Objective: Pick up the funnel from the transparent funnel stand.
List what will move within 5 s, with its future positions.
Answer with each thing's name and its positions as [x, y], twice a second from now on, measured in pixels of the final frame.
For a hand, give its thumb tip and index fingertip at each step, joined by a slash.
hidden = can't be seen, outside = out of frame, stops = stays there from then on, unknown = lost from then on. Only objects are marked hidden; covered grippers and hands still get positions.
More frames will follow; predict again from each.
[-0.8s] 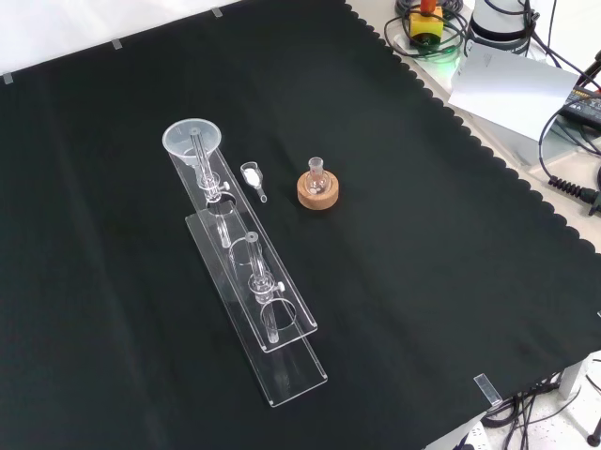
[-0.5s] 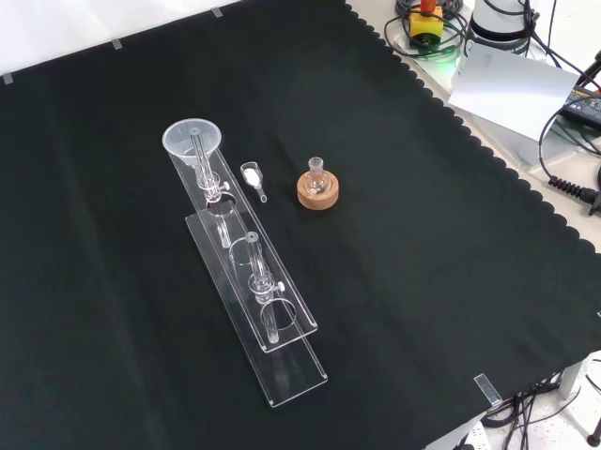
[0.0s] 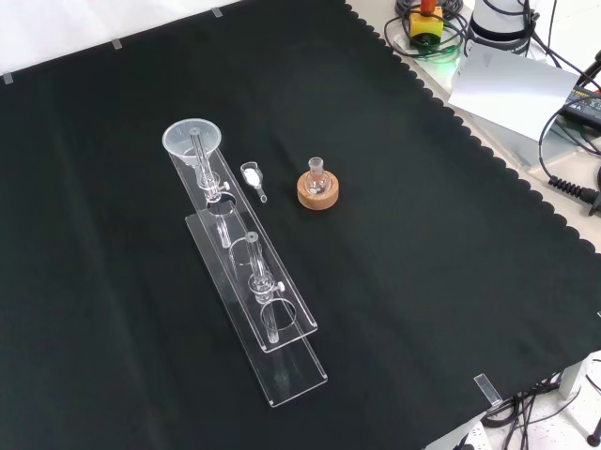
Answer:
white robot hand: outside outside outside outside [199, 72]/[129, 63] [217, 103]/[137, 99] [230, 122]/[145, 123] [240, 133]/[152, 138] [242, 137]/[152, 144] [242, 140]/[151, 149] [242, 142]/[150, 154]

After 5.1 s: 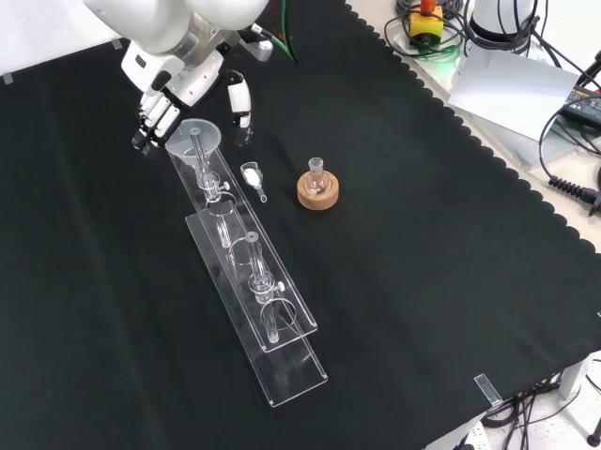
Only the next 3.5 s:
translucent plastic funnel: [193, 145] [193, 145] [193, 145] [195, 144] [189, 124] [182, 100] [193, 64] [216, 46]
white robot hand: [242, 143]/[150, 155] [241, 147]/[150, 160] [239, 151]/[150, 166] [238, 148]/[154, 164] [230, 130]/[147, 141] [221, 109]/[137, 112] [231, 77]/[150, 77] [254, 58]/[175, 57]

